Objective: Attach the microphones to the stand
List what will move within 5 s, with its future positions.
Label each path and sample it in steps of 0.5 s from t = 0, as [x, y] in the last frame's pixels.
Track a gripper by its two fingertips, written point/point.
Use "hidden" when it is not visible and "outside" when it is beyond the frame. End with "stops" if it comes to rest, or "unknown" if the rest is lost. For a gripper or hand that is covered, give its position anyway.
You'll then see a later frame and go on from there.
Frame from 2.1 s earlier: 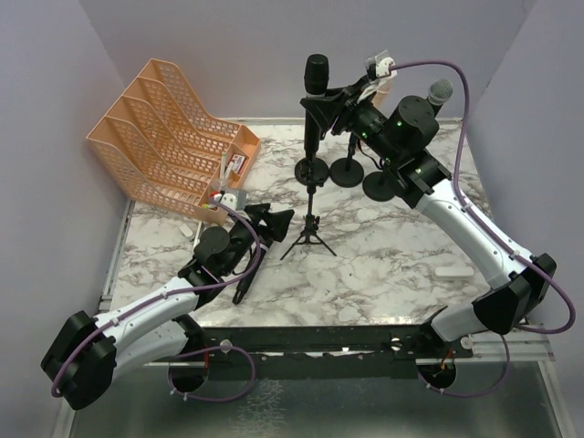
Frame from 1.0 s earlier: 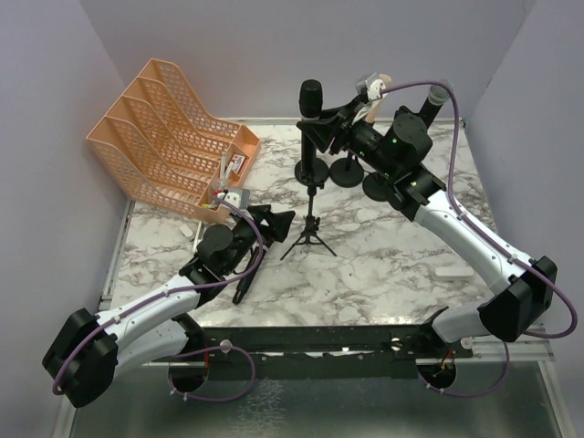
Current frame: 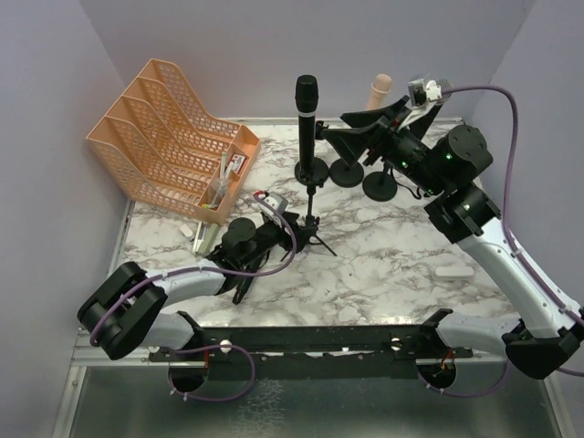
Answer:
long black microphone: [307, 122] [309, 120] [328, 107] [358, 91] [346, 96] [342, 99] [343, 101] [354, 98] [362, 95] stops
black tripod stand: [310, 219] [313, 216] [329, 202] [340, 193] [336, 197] [338, 198] [343, 197] [349, 193] stops
robot's left gripper: [302, 216]/[316, 227] [313, 211]/[319, 216] [333, 199]/[335, 201] [342, 188]/[345, 190] [336, 194]/[338, 197] [332, 199]/[334, 201] [312, 201]/[325, 214] [302, 185]/[318, 197] [286, 184]/[306, 188] [297, 138]/[316, 141] [313, 135]/[324, 141]
robot's right gripper: [323, 130]/[340, 116] [340, 149]/[358, 137] [356, 151]/[375, 141] [366, 148]/[388, 140] [337, 168]/[359, 167] [327, 176]/[339, 174] [334, 172]/[335, 171] [351, 163]/[353, 162] [344, 173]/[362, 167] [343, 172]/[365, 165] [340, 183]/[362, 176]

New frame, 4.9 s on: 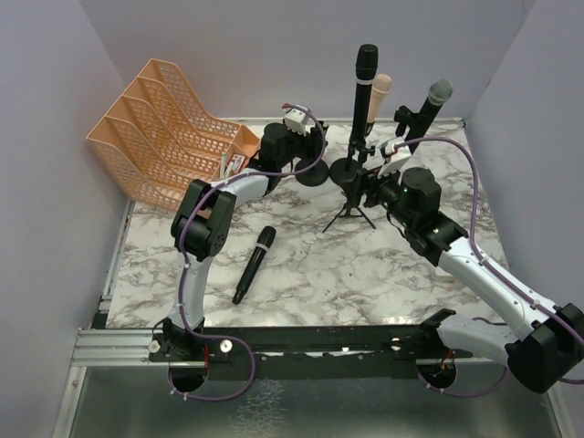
short round-base stand: [312, 158] [312, 161] [305, 193] [304, 228] [306, 236] stops
black microphone with white ring: [255, 264] [255, 264] [255, 264] [255, 264] [255, 264] [255, 264] [255, 263] [255, 261] [272, 230] [301, 197] [320, 192]
robot's left gripper: [310, 135]/[325, 141] [314, 140]/[317, 142] [307, 172]/[310, 174] [312, 212]/[314, 216] [286, 203]/[300, 212] [246, 237]/[266, 237] [248, 261]/[261, 261] [256, 257]/[263, 258] [266, 213]/[273, 215] [304, 191]/[310, 194] [326, 193]/[330, 197]
robot's right gripper: [341, 182]/[363, 174] [336, 193]/[355, 183] [332, 206]/[348, 197] [330, 217]/[343, 207] [331, 217]/[344, 208] [333, 213]/[347, 205] [333, 211]/[347, 205] [333, 212]/[348, 206] [328, 212]/[342, 208] [316, 193]/[326, 189] [313, 179]/[319, 178]

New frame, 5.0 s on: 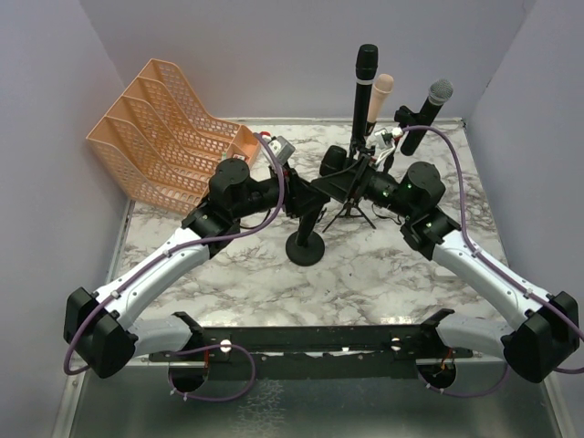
black microphone with white ring: [320, 192] [329, 185] [357, 162] [342, 170] [336, 178] [335, 183] [331, 183] [334, 183] [333, 181] [331, 193] [327, 193]
robot's left gripper: [325, 193]/[330, 197] [321, 196]/[331, 209] [306, 201]/[319, 213] [305, 211]/[314, 220] [304, 216]/[309, 221] [303, 220]/[310, 226] stops
robot's right gripper: [313, 179]/[319, 178] [322, 176]/[326, 174] [349, 150]/[358, 147] [336, 157]/[345, 155] [329, 167]/[337, 165] [331, 170]/[339, 167] [324, 172]/[332, 168] [326, 175]/[333, 171] [325, 168]/[332, 167] [326, 184]/[333, 179] [317, 185]/[324, 180]

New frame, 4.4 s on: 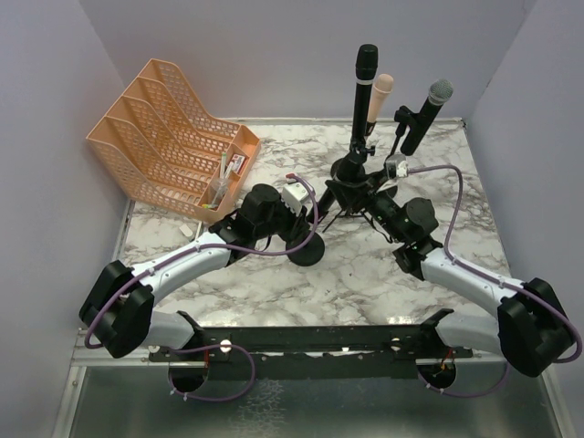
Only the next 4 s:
short round-base stand: [306, 236] [306, 236] [306, 236] [306, 236] [305, 235] [301, 225] [308, 206] [310, 199] [309, 200]
black microphone with white ring: [331, 193] [328, 193] [324, 193] [322, 194] [324, 196] [314, 183] [318, 161] [320, 152] [320, 152]
robot's left gripper: [306, 222]/[309, 225] [306, 221]/[309, 224] [306, 221]/[309, 224] [306, 220]/[309, 223] [306, 220]/[310, 223] [295, 209]/[299, 211] [307, 184]/[311, 186] [291, 171]/[316, 176] [269, 183]/[301, 182]
robot's right gripper: [326, 184]/[333, 179] [318, 184]/[325, 180] [318, 189]/[325, 185] [315, 192]/[322, 187] [321, 196]/[332, 191] [333, 176]/[352, 168] [360, 177]/[381, 172] [377, 184]/[398, 188] [393, 215]/[421, 233]

